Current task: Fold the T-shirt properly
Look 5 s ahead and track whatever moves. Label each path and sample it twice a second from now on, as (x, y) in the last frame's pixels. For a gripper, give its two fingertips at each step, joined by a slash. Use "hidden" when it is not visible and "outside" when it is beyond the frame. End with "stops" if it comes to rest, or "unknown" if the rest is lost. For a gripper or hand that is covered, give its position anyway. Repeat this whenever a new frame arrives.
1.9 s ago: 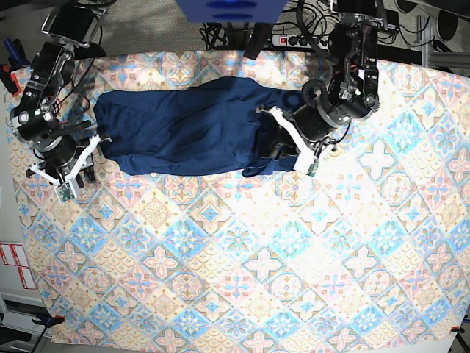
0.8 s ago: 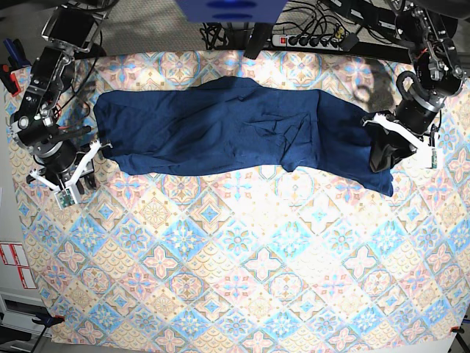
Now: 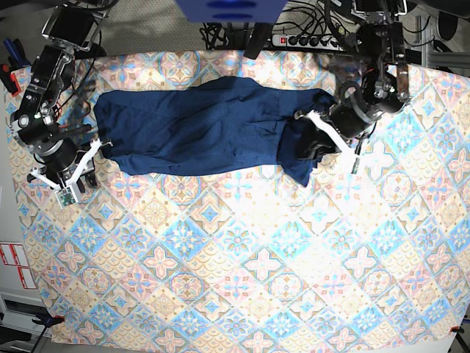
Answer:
navy blue T-shirt: (211, 129) (208, 129) (233, 130) (244, 130) (239, 130) (218, 129) (211, 129) (207, 129) (209, 129) stops
robot's left gripper: (302, 153)/(299, 152) (277, 157)/(275, 156) (361, 145)/(358, 144) (381, 154)/(378, 154) (385, 154)/(382, 154) (320, 149)/(317, 148) (286, 150)/(283, 149) (271, 153)/(269, 152) (267, 150)/(255, 145) (315, 128)/(303, 124) (298, 115)/(287, 112)

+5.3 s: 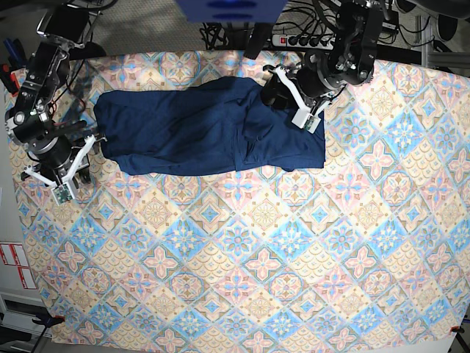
robot's left gripper: (271, 101)/(260, 96) (267, 104)/(257, 96) (309, 119)/(297, 113) (345, 123)/(333, 122) (336, 116)/(325, 116) (320, 114)/(314, 113) stops
robot's right gripper: (86, 171)/(76, 175) (86, 171)/(76, 175) (86, 171)/(76, 175) (87, 171)/(77, 175) (86, 171)/(77, 175) (86, 145)/(76, 149) (111, 131)/(100, 133) (121, 135)/(110, 136) (124, 127)/(113, 127) (149, 123)/(139, 125) (157, 127)/(150, 129)

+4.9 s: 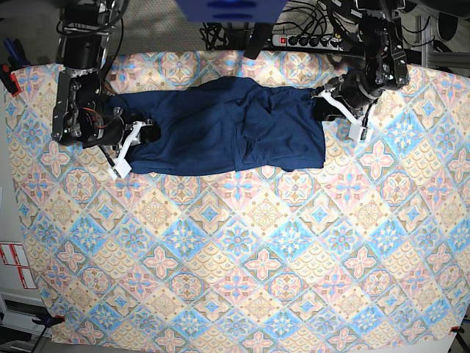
navy blue T-shirt: (217, 129) (217, 129) (217, 129) (217, 129) (218, 129) (214, 132) (209, 137) (205, 138) (205, 138) (210, 138) (209, 141)
robot's left gripper: (321, 116)/(315, 115) (321, 116)/(315, 115) (321, 116)/(315, 115) (321, 116)/(315, 115) (320, 116)/(315, 115) (321, 116)/(315, 115) (316, 118)/(311, 117) (287, 124)/(281, 123) stops
robot's right gripper: (157, 126)/(150, 128) (108, 144)/(98, 145) (122, 132)/(113, 133) (130, 132)/(116, 134) (151, 128)/(137, 130) (167, 122)/(156, 126) (140, 140)/(137, 141) (130, 142)/(120, 144) (147, 134)/(134, 136) (167, 130)/(155, 134) (157, 140)/(155, 141)

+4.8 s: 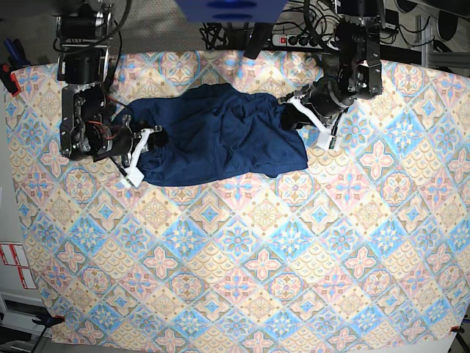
navy blue T-shirt: (211, 138) (206, 146) (205, 153) (223, 148) (234, 143) (235, 148) (237, 147) (239, 143) stops
robot's left gripper: (287, 123)/(282, 122) (282, 134)/(276, 134) (296, 129)/(291, 129) (305, 131)/(299, 131) stops
robot's right gripper: (163, 131)/(160, 132) (144, 160)/(142, 160) (152, 169)/(149, 171) (206, 163)/(204, 166) (244, 144)/(242, 148) (228, 167)/(227, 171) (205, 185)/(203, 189) (253, 143)/(250, 151) (209, 167)/(199, 182) (185, 154)/(174, 166) (198, 162)/(187, 174)

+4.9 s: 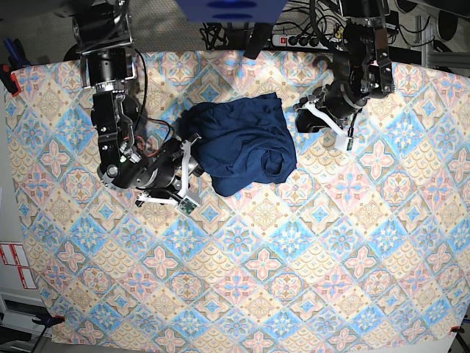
robot's right gripper: (194, 163)/(183, 175) (208, 155)/(198, 167) (209, 160)/(207, 162) (210, 154)/(207, 157) (195, 166)/(182, 176) (200, 159)/(187, 168) (209, 148)/(201, 154) (207, 153)/(205, 155) (214, 137)/(211, 140) (222, 121)/(220, 125) (192, 155)/(181, 167)

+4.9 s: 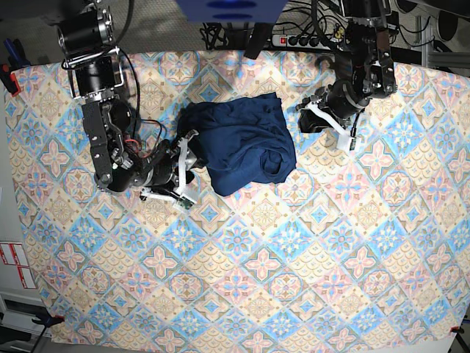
navy blue T-shirt: (239, 143) (239, 143) (239, 143) (239, 143) (241, 143) (245, 142) (248, 140) (248, 138) (248, 138) (248, 138) (254, 136)
robot's left gripper: (306, 128)/(301, 128) (306, 128)/(301, 128) (306, 132)/(301, 132) (306, 132)/(301, 132) (307, 132)/(302, 132) (307, 132)/(301, 132) (309, 133)/(304, 133) (312, 136)/(307, 136) (328, 151)/(324, 152) stops
robot's right gripper: (197, 155)/(186, 168) (206, 152)/(195, 163) (212, 144)/(201, 155) (214, 143)/(212, 145) (218, 132)/(217, 134) (242, 100)/(241, 103) (234, 115)/(232, 125) (234, 131)/(230, 139) (261, 111)/(258, 120) (238, 144)/(233, 152) (268, 110)/(265, 118)

